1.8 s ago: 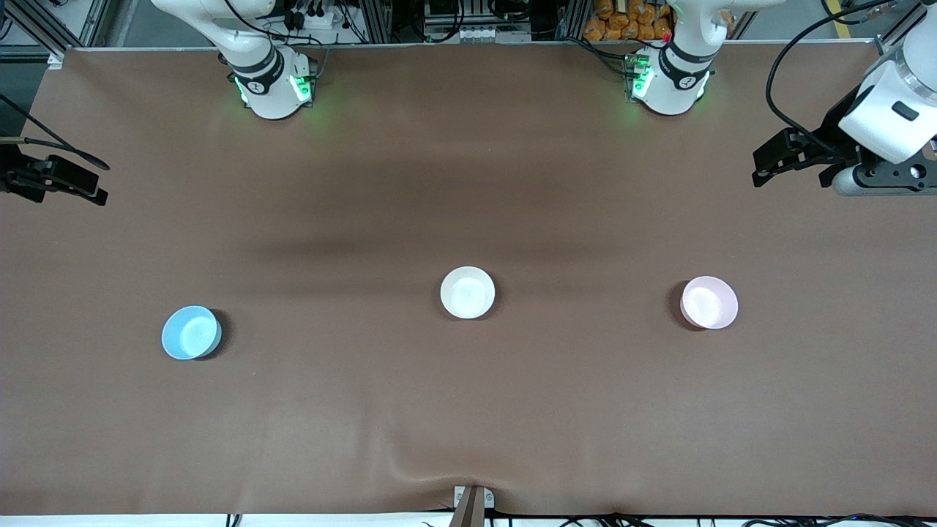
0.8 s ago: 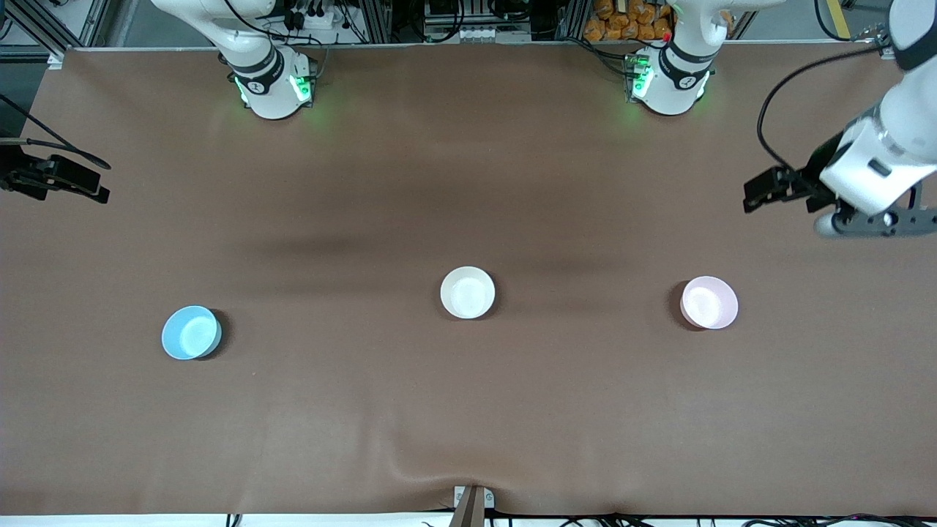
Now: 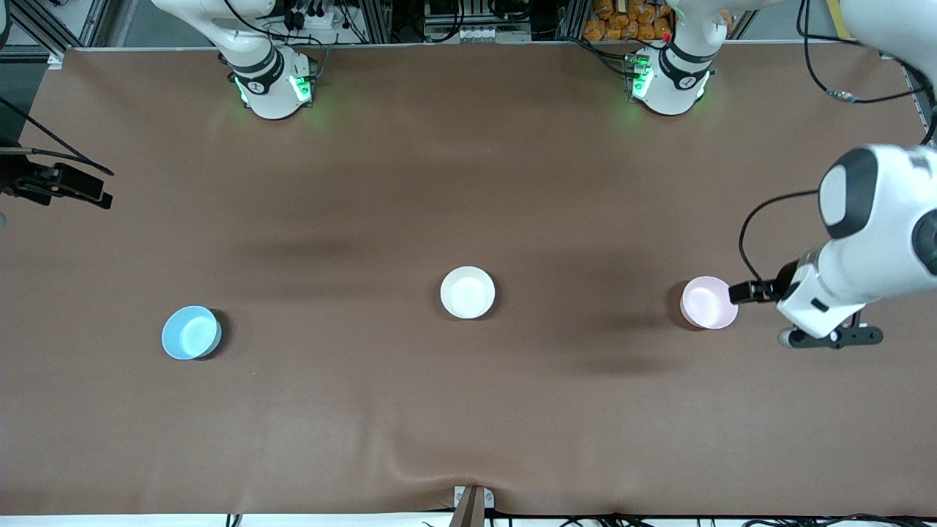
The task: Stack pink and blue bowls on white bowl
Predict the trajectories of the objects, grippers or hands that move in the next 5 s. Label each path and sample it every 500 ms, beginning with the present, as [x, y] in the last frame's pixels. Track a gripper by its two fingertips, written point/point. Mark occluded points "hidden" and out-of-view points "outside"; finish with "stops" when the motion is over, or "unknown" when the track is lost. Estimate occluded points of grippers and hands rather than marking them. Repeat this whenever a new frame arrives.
pink bowl: [709, 303] [709, 303] [709, 303] [708, 304] [708, 305] [707, 306] [685, 314] [652, 320] [572, 317] [507, 302] [476, 294]
robot's left gripper: [736, 299]/[786, 296] [733, 328]/[777, 328] [719, 317]/[760, 317] [721, 310]/[760, 311] [720, 307]/[752, 309] [728, 310]/[733, 310] [713, 315]/[714, 315] [681, 321]/[682, 321] [597, 315]/[598, 315] [529, 299]/[530, 298] [501, 288]/[502, 288]
robot's right gripper: [53, 199]/[108, 203] [48, 204]/[103, 209] [68, 230]/[120, 235] [96, 265]/[143, 270] [90, 270]/[136, 276] [103, 291]/[147, 298] [111, 299]/[153, 306] [124, 319]/[164, 322] [129, 331]/[168, 334] [143, 331]/[181, 334] [154, 328]/[188, 331]

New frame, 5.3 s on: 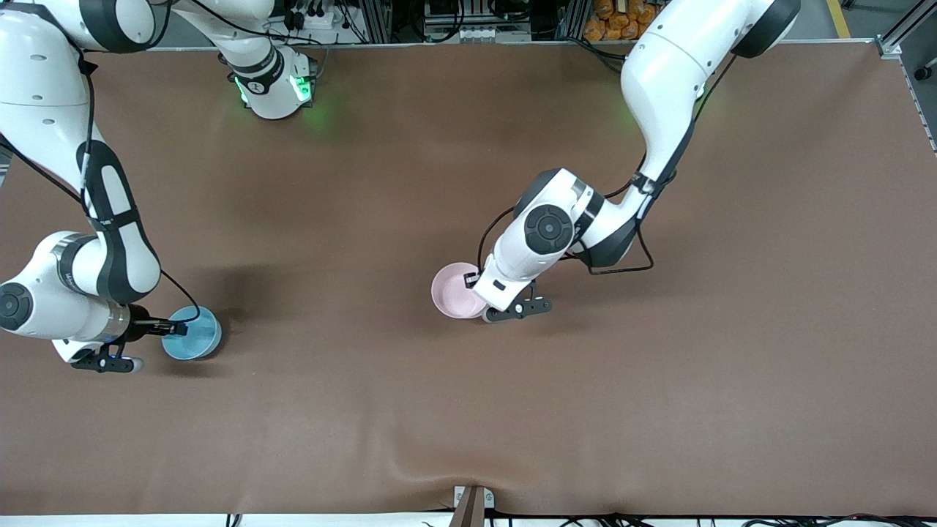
blue bowl: [192, 332] [195, 331] [198, 328] [211, 315] [226, 298] [249, 289] [302, 294] [354, 299] [416, 298] [445, 296] [442, 298]
robot's left gripper: [484, 287]/[485, 286] [492, 292]/[493, 292] [491, 292]/[492, 291] [491, 291]/[492, 290] [487, 284]/[488, 284] [481, 289]/[503, 284] [485, 297]/[523, 287] [558, 314]/[598, 297] [653, 301]/[702, 286] [706, 281]/[759, 266] [743, 265]/[797, 255]
robot's right gripper: [164, 329]/[184, 330] [174, 329]/[175, 329] [177, 328]/[178, 328] [186, 315]/[187, 316] [206, 297]/[207, 297] [226, 293]/[227, 292] [270, 295]/[271, 295] [325, 301]/[326, 301] [402, 287]/[404, 287] [435, 284]/[436, 285] [425, 288]/[426, 289]

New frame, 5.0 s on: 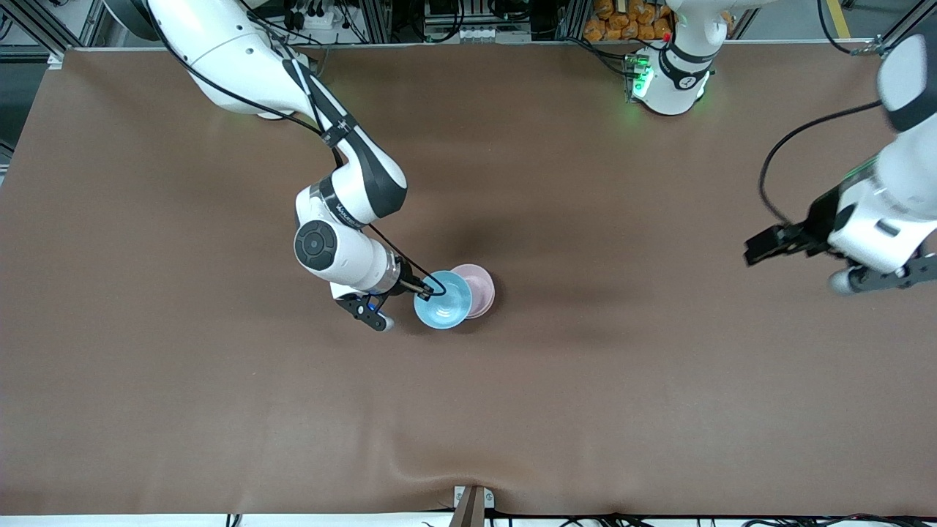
blue bowl: [442, 299] [454, 294] [463, 288] [468, 283] [467, 290] stops
robot's left gripper: [747, 262]/[801, 252] [792, 197]/[847, 191] [793, 190]/[849, 187] [792, 191]/[848, 189] [795, 191]/[852, 189] [791, 192]/[848, 190] [792, 192]/[849, 190] [788, 191]/[845, 190] stops
robot's right gripper: [424, 288]/[426, 289] [430, 287]/[431, 288] [448, 273]/[449, 273] [451, 271]/[452, 272] [447, 275]/[450, 277] [426, 276]/[451, 292] [285, 285]/[323, 295] [196, 264]/[242, 267] [139, 233]/[189, 234] [47, 177]/[102, 178] [45, 175]/[102, 178]

